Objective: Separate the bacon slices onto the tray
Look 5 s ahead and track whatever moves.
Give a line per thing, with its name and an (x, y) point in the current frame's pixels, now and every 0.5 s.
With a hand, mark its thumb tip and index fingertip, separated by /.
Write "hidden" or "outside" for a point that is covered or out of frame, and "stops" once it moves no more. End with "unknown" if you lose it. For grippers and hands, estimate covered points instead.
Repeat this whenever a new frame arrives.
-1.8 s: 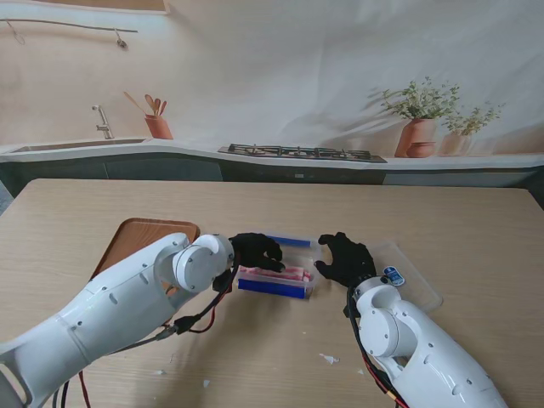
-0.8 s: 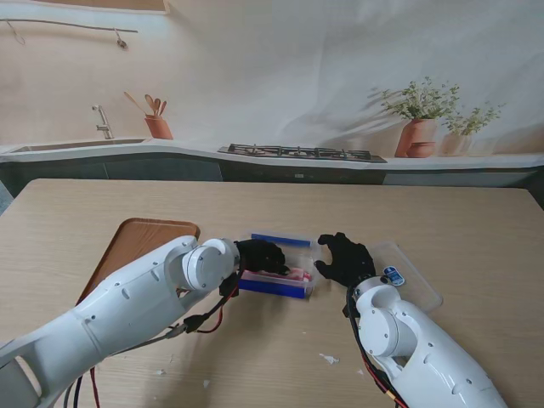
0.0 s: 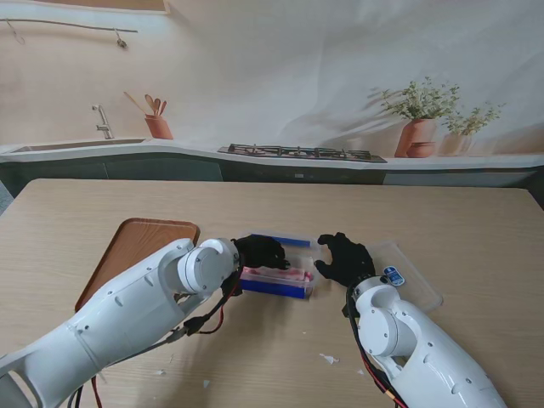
left hand: (289, 266)/(283, 259) (284, 269)/(282, 259) (278, 272)/(282, 261) (273, 275)/(281, 262) (272, 275)/(281, 264) stops

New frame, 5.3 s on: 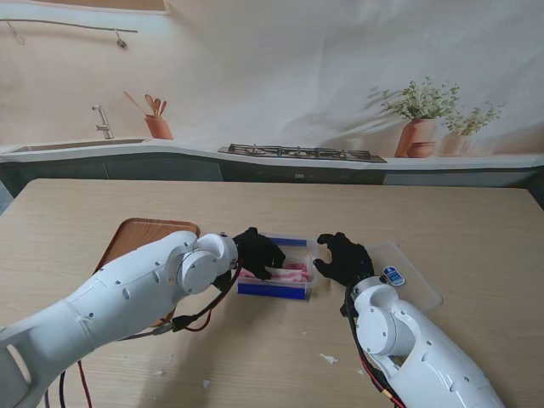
bacon slice: (270, 275) (270, 273) (267, 266) (267, 263) (265, 255) (242, 241) (196, 237) (150, 234) (144, 242) stops
left hand: (269, 278)/(279, 267) (269, 277)/(278, 265) (268, 269)/(275, 256) (269, 264)/(275, 252) (266, 256)/(273, 243) (243, 241)/(252, 230) (197, 237)/(207, 227) (151, 234)/(162, 224) (146, 242)/(157, 233) (145, 245)/(157, 234) (151, 240)/(164, 224)

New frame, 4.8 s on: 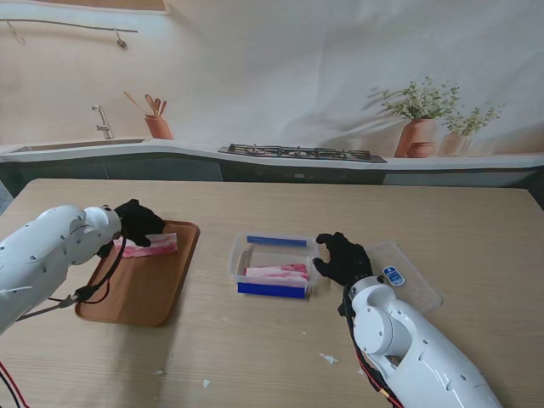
left hand: (150, 245)/(162, 231) (153, 232)/(167, 212) (196, 229)/(205, 213) (259, 246)/(262, 235) (288, 260)/(285, 252) (294, 270)/(289, 261) (296, 273)/(293, 261) (297, 274)/(292, 262) (299, 271)/(292, 261) (299, 267)/(289, 262) (297, 267)/(286, 264)

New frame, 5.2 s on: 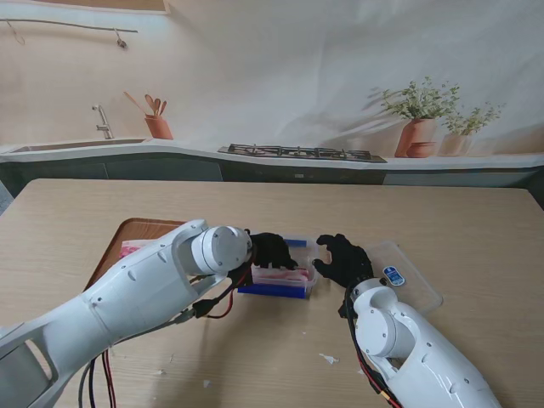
bacon slice: (277, 274) (276, 275) (274, 274) (274, 274) (274, 273) (274, 272) (274, 266) (273, 257) (232, 235) (171, 241) (141, 266)
left hand: (296, 267)/(285, 265) (282, 277)/(285, 266) (275, 277)/(281, 269) (273, 278)/(281, 272) (272, 278)/(281, 272) (273, 277)/(282, 268) (274, 268)/(283, 258) (274, 255)/(283, 244) (232, 233)/(243, 222) (173, 239)/(184, 228) (144, 263)/(155, 253)

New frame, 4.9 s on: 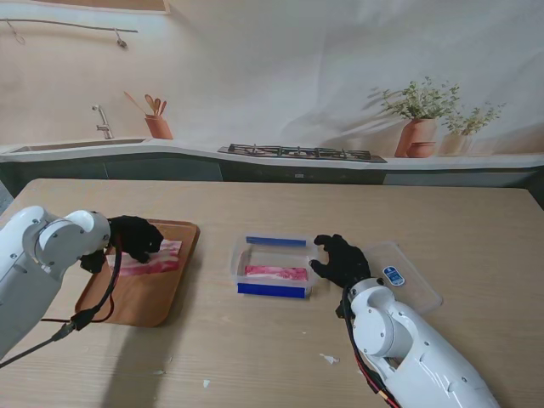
bacon slice: (143, 264) (131, 275) (130, 273) (135, 270) (139, 268) (139, 268) (139, 268) (139, 268) (139, 268) (139, 268) hidden
left hand: (146, 261)/(157, 251) (133, 274)/(144, 262) (131, 271)/(143, 258) (136, 268)/(151, 256) (140, 266)/(154, 256) (140, 268)/(152, 256) (147, 264)/(157, 248) (183, 238)/(190, 222) (248, 249)/(253, 239) (285, 268)/(286, 258) (287, 272)/(286, 261)

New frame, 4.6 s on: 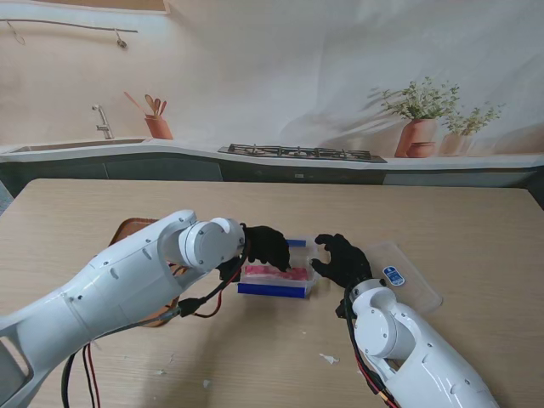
bacon slice: (276, 274) (276, 274) (276, 274) (275, 275) (275, 275) (275, 275) (275, 275) (274, 274) (266, 265) (253, 252) (240, 238)
left hand: (286, 270)/(286, 260) (287, 272)/(285, 262) (287, 274)/(284, 264) (287, 274)/(281, 266) (288, 270)/(276, 266) (286, 272)/(274, 267) (279, 277)/(278, 269) (274, 278)/(280, 269) (264, 269)/(273, 259) (251, 255)/(260, 242) (238, 241)/(247, 226)

